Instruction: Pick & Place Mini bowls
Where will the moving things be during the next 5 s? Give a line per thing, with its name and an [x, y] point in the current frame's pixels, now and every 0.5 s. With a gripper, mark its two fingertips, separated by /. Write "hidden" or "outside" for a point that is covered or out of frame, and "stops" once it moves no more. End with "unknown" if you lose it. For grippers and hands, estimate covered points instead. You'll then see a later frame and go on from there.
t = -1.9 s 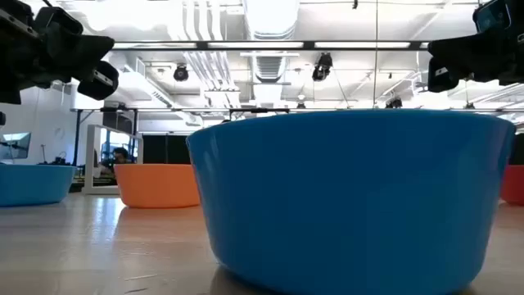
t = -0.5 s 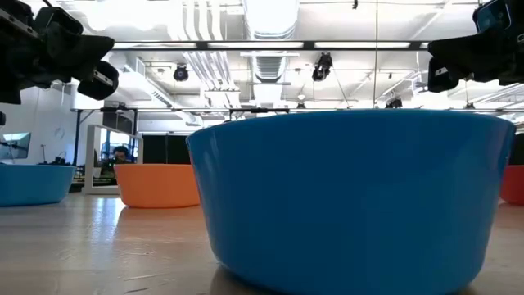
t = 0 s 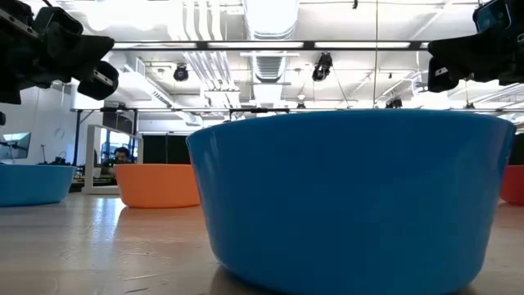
robot's left gripper: [114, 50]/[114, 50] [114, 50]/[114, 50] [114, 50]/[114, 50] [114, 50]/[114, 50] [116, 51]/[116, 51] [118, 25]/[118, 25] outside [85, 27]/[85, 27] [81, 47]/[81, 47] [91, 57]/[91, 57] [97, 72]/[97, 72]
robot's right gripper: [432, 44]/[432, 44] [433, 38]/[433, 38] outside outside outside outside outside stops

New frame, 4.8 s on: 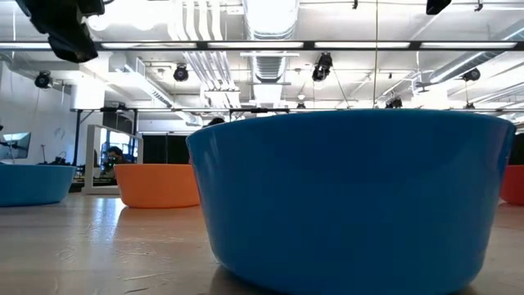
robot's left gripper: [100, 66]/[100, 66] [91, 84]/[91, 84] [90, 92]/[90, 89] [78, 111]/[81, 106] [68, 134]/[74, 129] [63, 146]/[69, 141] [70, 155]/[77, 151] [62, 168]/[71, 165] [61, 161]/[70, 157] [63, 171]/[71, 167] [58, 180]/[65, 178]

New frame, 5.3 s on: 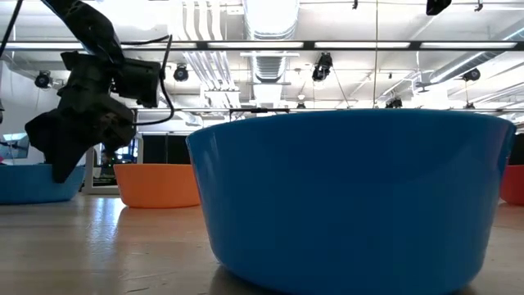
light blue mini bowl: [32, 184] [45, 165] [85, 124] [127, 102] [144, 123] [158, 141] [150, 156] [145, 163] [137, 172] [136, 175] [142, 177]
robot's left gripper: [56, 178]/[57, 178] [67, 148]/[67, 148] [94, 98]/[95, 98] [154, 66]/[154, 66] [150, 109]/[150, 109] [148, 133]/[148, 133] [135, 148]/[135, 148] [132, 156]/[132, 156] [129, 166]/[129, 166] [130, 173]/[130, 173] [130, 173]/[130, 173]

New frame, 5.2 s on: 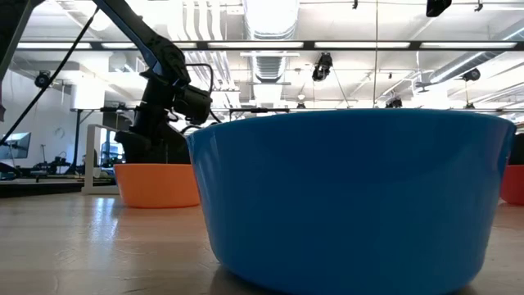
robot's left gripper: [131, 173]/[130, 173] [132, 170]/[130, 171] [141, 157]/[139, 158] [143, 139]/[141, 139] [162, 84]/[162, 83] [161, 31]/[161, 31] [146, 47]/[146, 47] [141, 69]/[141, 69] [153, 96]/[150, 93] [148, 141]/[145, 140] [155, 166]/[154, 167]

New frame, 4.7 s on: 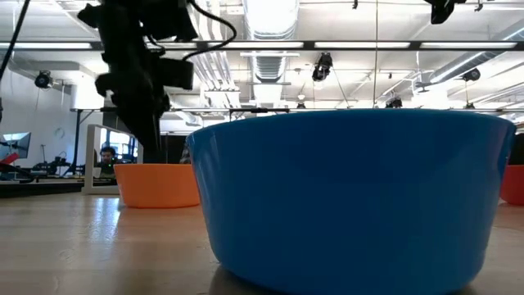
orange mini bowl: [161, 185] [161, 185] [168, 152] [175, 120] [183, 98] [195, 119] [197, 145] [199, 163] [193, 170] [189, 173] [189, 175]
robot's left gripper: [155, 151]/[153, 151] [153, 175]/[153, 175] [147, 182]/[147, 182] [161, 131]/[161, 131] [171, 101]/[171, 101] [186, 115]/[186, 115] [189, 141]/[189, 141] [193, 158]/[193, 158] [188, 164]/[188, 164] [190, 164]/[190, 164] [183, 171]/[183, 171]

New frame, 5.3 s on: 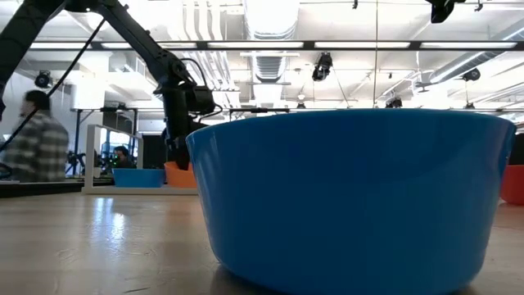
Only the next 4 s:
robot's left gripper: [182, 171]/[183, 171] [176, 169]/[177, 170] [181, 163]/[182, 163] [177, 171]/[177, 171] [173, 169]/[173, 169] [173, 170]/[172, 171] [173, 167]/[173, 169] [181, 131]/[181, 132] [164, 99]/[164, 99]

